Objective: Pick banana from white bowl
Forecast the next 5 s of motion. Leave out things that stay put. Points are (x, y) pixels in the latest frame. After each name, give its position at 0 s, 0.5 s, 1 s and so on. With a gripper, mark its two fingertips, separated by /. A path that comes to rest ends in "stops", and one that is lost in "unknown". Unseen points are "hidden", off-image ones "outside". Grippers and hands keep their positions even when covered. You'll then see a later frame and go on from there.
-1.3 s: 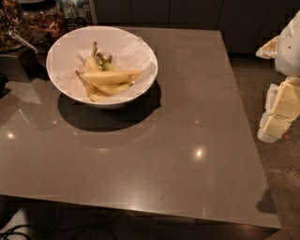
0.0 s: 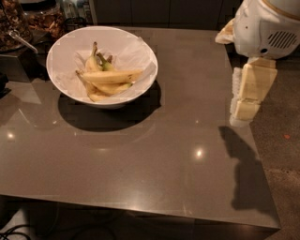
robot gripper: (238, 123)/(217, 40) (211, 115)/(194, 33) (185, 106)/(170, 27) (162, 98)/(150, 22) (151, 92)/(142, 19) (132, 83)/(126, 19) (120, 79)/(119, 23) (116, 75)/(116, 27) (112, 74)/(113, 32) (109, 76)/(110, 39) (110, 81)/(112, 49)

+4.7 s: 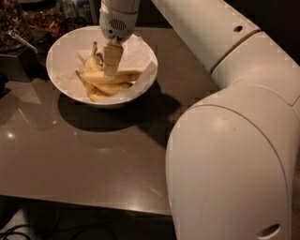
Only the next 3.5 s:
yellow banana: (111, 76) (111, 76) (111, 76) (111, 76) (112, 74) (112, 71) (112, 68) (112, 66)
robot gripper: (109, 77)/(110, 42) (111, 82)/(112, 53) (112, 85)/(113, 64) (112, 86)/(114, 71) (113, 84)/(114, 69) (113, 83)/(115, 66) (114, 82)/(116, 63) (115, 82)/(116, 61)

